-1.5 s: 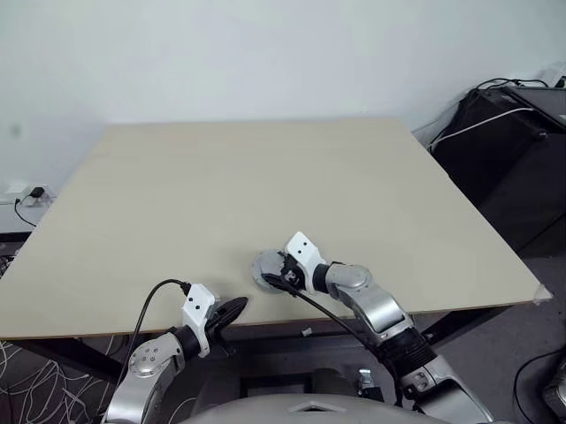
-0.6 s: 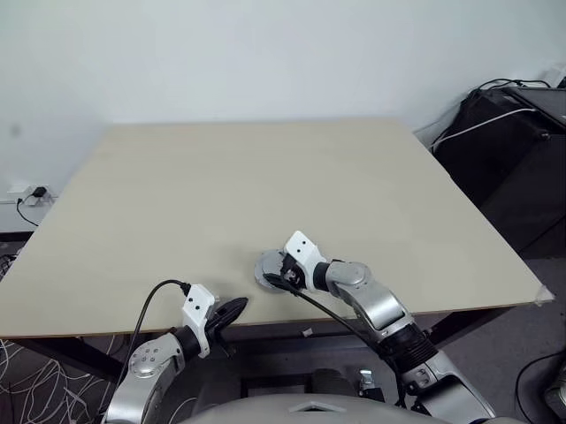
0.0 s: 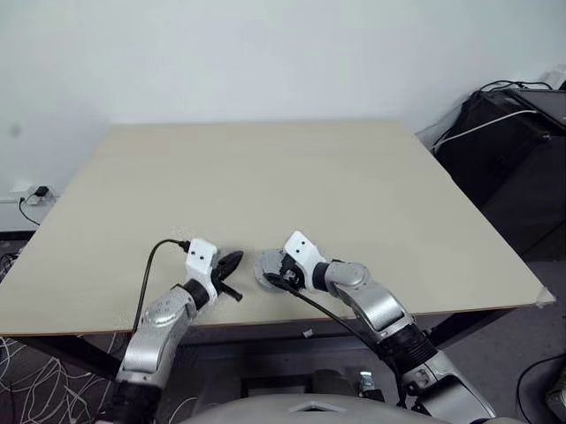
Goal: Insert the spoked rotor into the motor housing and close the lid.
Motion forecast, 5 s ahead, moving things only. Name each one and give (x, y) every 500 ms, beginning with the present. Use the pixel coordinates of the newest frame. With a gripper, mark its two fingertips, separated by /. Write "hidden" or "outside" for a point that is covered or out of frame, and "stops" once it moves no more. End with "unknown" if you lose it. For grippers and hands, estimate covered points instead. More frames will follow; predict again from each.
left gripper: (241, 252)/(243, 254) (250, 254)/(250, 257) (258, 256)/(257, 259) (264, 257)/(263, 261) (267, 257)/(266, 261) (268, 257)/(267, 261) (268, 257)/(267, 261) (266, 257)/(266, 260) (264, 256)/(263, 260) (262, 256)/(261, 260) (256, 254)/(255, 258)
right gripper: (264, 275)/(282, 254) (263, 275)/(282, 253) (263, 275)/(281, 253) (267, 273)/(286, 251) (285, 263)/(308, 244) (297, 266)/(317, 271) (294, 266)/(303, 277) (284, 266)/(293, 281) (274, 268)/(286, 285) (274, 267)/(285, 284) (278, 268)/(284, 278)

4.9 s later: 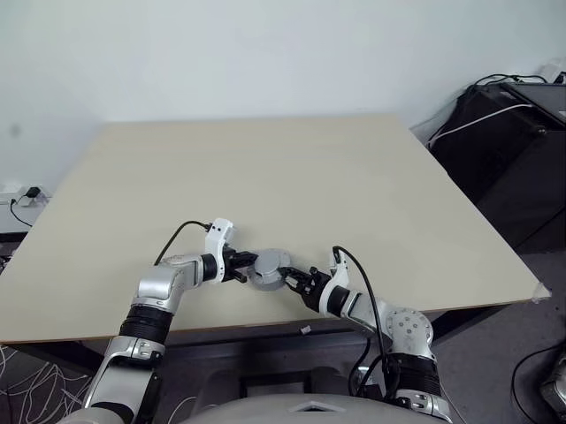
grey round motor housing with lid: (269, 269) (271, 263) (274, 257) (276, 240) (264, 238) (244, 252) (241, 253) (238, 251) (217, 239) (193, 223) (195, 218)
left gripper: (257, 255)/(256, 259) (251, 251)/(249, 257) (244, 247)/(242, 255) (237, 257)/(234, 266) (232, 252)/(229, 268) (243, 251)/(242, 274) (240, 250)/(238, 271) (238, 247)/(236, 267) (217, 236)/(216, 254) (193, 218)/(194, 235) (196, 212)/(197, 228)
right gripper: (278, 269)/(284, 279) (281, 263)/(287, 274) (284, 257)/(289, 268) (287, 240)/(291, 253) (277, 239)/(281, 251) (258, 252)/(264, 264) (255, 253)/(261, 266) (256, 249)/(263, 265) (272, 249)/(288, 256) (289, 262)/(318, 249) (294, 266)/(324, 251)

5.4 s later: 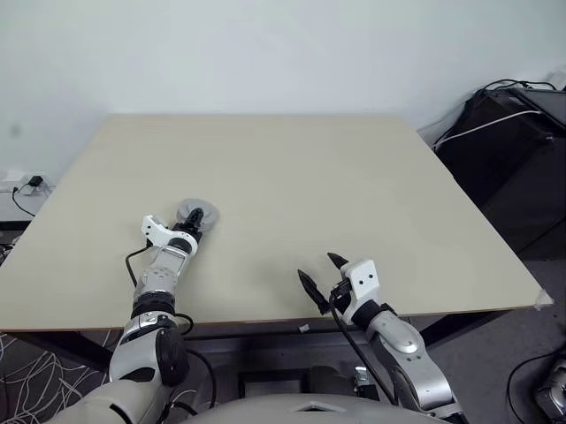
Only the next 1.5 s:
left gripper: (200, 208)/(200, 224) (197, 213)/(194, 228) (195, 223)/(185, 237) (218, 264)/(196, 271)

